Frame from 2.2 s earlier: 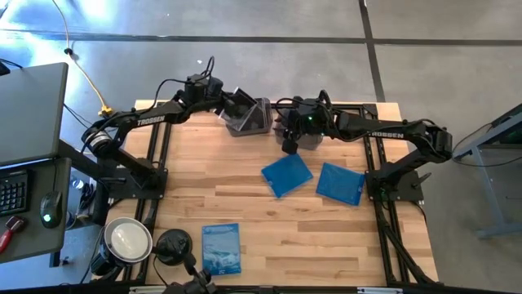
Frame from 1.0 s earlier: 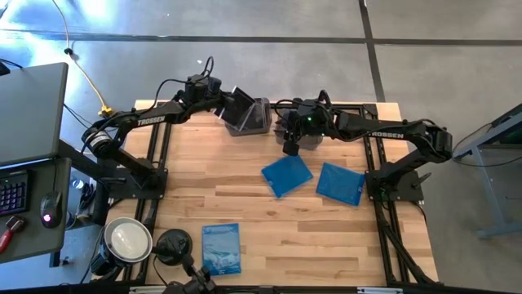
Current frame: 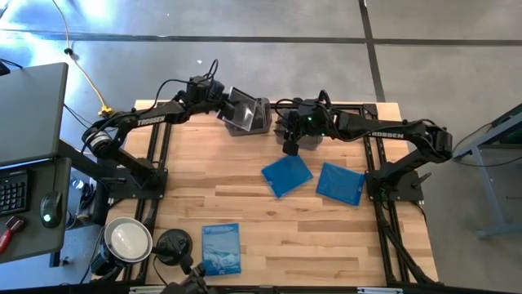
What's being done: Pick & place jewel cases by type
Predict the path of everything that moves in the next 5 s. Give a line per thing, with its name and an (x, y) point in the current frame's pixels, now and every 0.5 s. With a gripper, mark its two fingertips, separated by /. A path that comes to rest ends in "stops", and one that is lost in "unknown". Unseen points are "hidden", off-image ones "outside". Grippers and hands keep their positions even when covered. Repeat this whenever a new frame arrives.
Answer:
clear dark jewel case: (237, 109) (238, 109) (242, 109) (247, 110) (247, 110) (248, 110) (248, 110) (248, 110) (247, 110) (246, 109) (247, 114)
robot's left gripper: (233, 95)/(238, 100) (228, 100)/(233, 105) (224, 96)/(230, 101) (224, 96)/(230, 102) (227, 103)/(232, 108) (228, 99)/(233, 104) (228, 96)/(234, 102) (229, 96)/(234, 102) (229, 97)/(234, 103) (228, 100)/(233, 106) (228, 113)/(232, 119)
robot's right gripper: (273, 130)/(275, 123) (273, 132)/(274, 125) (273, 134)/(274, 127) (273, 135)/(274, 128) (260, 139)/(261, 132) (250, 144)/(252, 138) (242, 142)/(243, 136) (244, 142)/(245, 137) (241, 137)/(243, 132) (235, 136)/(236, 132) (246, 122)/(249, 116)

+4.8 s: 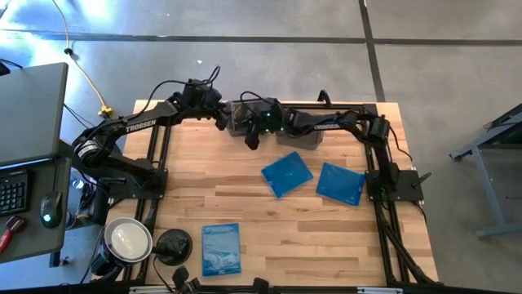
robot's left gripper: (226, 106)/(231, 112) (236, 127)/(239, 134) (235, 113)/(236, 113) (233, 112)/(233, 112) (232, 114)/(232, 114) (244, 108)/(244, 108) (252, 145)/(252, 145) (267, 155)/(269, 161) (270, 152)/(274, 157) (271, 161)/(275, 165) (279, 168)/(282, 173)
robot's right gripper: (237, 130)/(238, 125) (260, 118)/(261, 113) (279, 122)/(279, 122) (278, 129)/(278, 129) (280, 136)/(280, 135) (284, 144)/(284, 144) (294, 179)/(294, 178) (294, 191)/(293, 186) (300, 189)/(298, 180) (298, 187)/(295, 179) (296, 184)/(294, 176)

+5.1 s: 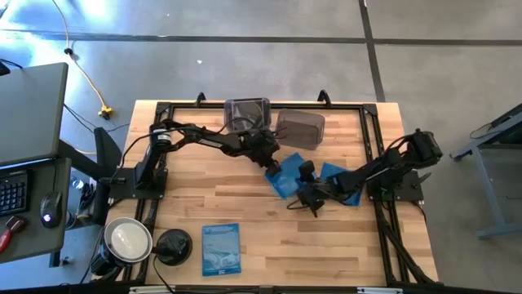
blue disc case: (289, 175) (295, 180) (299, 193) (299, 163) (296, 135) (301, 123) (303, 120) (298, 123) (299, 127) stops
blue disc case: (341, 184) (341, 184) (341, 184) (341, 184) (341, 184) (341, 184) (341, 184) (341, 184) (341, 184) (341, 184) (330, 184)
robot's left gripper: (278, 170)/(281, 175) (278, 182)/(280, 187) (276, 188)/(276, 192) (276, 181)/(275, 184) (255, 139)/(257, 147) (240, 136)/(243, 145) (237, 139)/(241, 147) (238, 140)/(242, 148) (237, 142)/(241, 150) (237, 152)/(240, 160) (237, 162)/(240, 172)
robot's right gripper: (297, 183)/(295, 177) (298, 181)/(297, 177) (300, 189)/(300, 187) (304, 169)/(305, 167) (300, 133)/(302, 130) (305, 124)/(306, 122) (307, 122)/(308, 119) (311, 116)/(311, 108) (304, 97)/(306, 88) (308, 145)/(309, 135) (335, 185)/(338, 177)

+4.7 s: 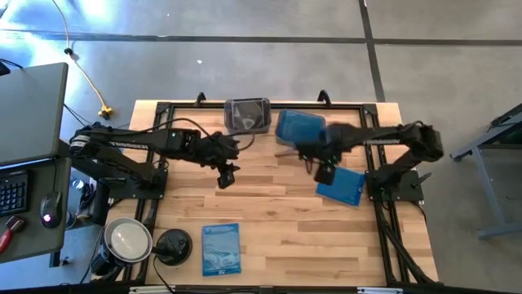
blue disc case: (341, 184) (322, 185) (306, 185) (296, 188) (278, 198) (278, 196) (278, 193) (278, 191) (277, 193) stops
robot's left gripper: (237, 158)/(240, 167) (237, 162)/(240, 172) (240, 157)/(243, 166) (242, 160)/(245, 169) (248, 162)/(251, 171) (268, 170)/(269, 177) (267, 180)/(268, 187) (266, 184)/(267, 191) stops
robot's right gripper: (328, 165)/(331, 156) (332, 187)/(334, 179) (300, 189)/(301, 180) (310, 196)/(310, 188) (285, 203)/(282, 195) (287, 214)/(285, 205) (287, 208)/(285, 199) (288, 200)/(287, 192) (281, 203)/(280, 195) (281, 203)/(280, 200) (282, 207)/(282, 206)

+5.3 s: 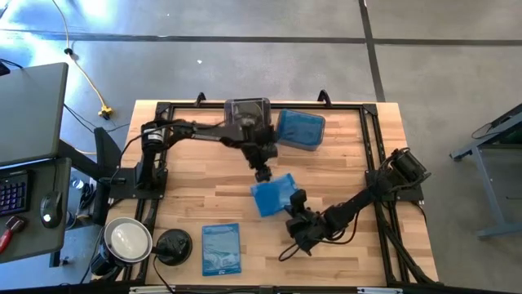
blue disc case: (276, 194) (279, 191) (290, 181) (301, 171) (303, 169) (303, 168) (289, 180) (285, 193) stops
robot's left gripper: (266, 175)/(269, 180) (272, 137)/(274, 144) (260, 111)/(264, 120) (257, 113)/(260, 122) (256, 114)/(259, 124) (254, 138)/(256, 148) (234, 126)/(235, 131) (255, 153)/(256, 155) (276, 168)/(276, 171) (277, 172)/(277, 180) (274, 186)/(275, 193)
robot's right gripper: (284, 208)/(284, 208) (287, 204)/(287, 204) (293, 174)/(293, 174) (300, 139)/(300, 139) (297, 160)/(298, 153) (297, 190)/(298, 180) (286, 199)/(286, 190) (285, 209)/(284, 198) (292, 212)/(293, 202) (292, 212)/(292, 202) (293, 207)/(292, 198)

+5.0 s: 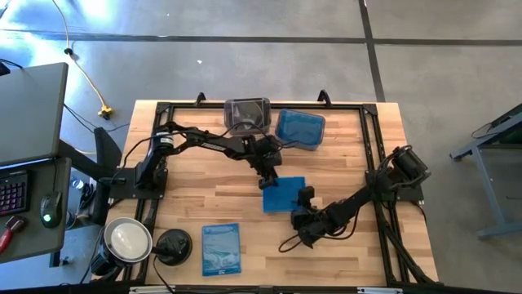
blue disc case: (284, 194) (287, 203) (292, 203) (294, 174) (298, 140) (305, 124) (305, 125) (303, 122) stops
robot's left gripper: (274, 186)/(275, 193) (272, 197)/(273, 204) (274, 191)/(275, 197) (272, 155)/(273, 159) (265, 96)/(267, 108) (263, 99)/(265, 110) (264, 101)/(266, 112) (255, 107)/(257, 118) (245, 125)/(248, 136) (227, 129)/(232, 140) (222, 139)/(228, 151)
robot's right gripper: (293, 207)/(292, 198) (289, 205)/(289, 196) (290, 205)/(290, 204) (291, 177)/(291, 176) (296, 138)/(296, 138) (302, 125)/(302, 124) (309, 132)/(310, 127) (309, 113)/(309, 103) (290, 133)/(290, 125) (252, 212)/(248, 203) (230, 238)/(226, 231)

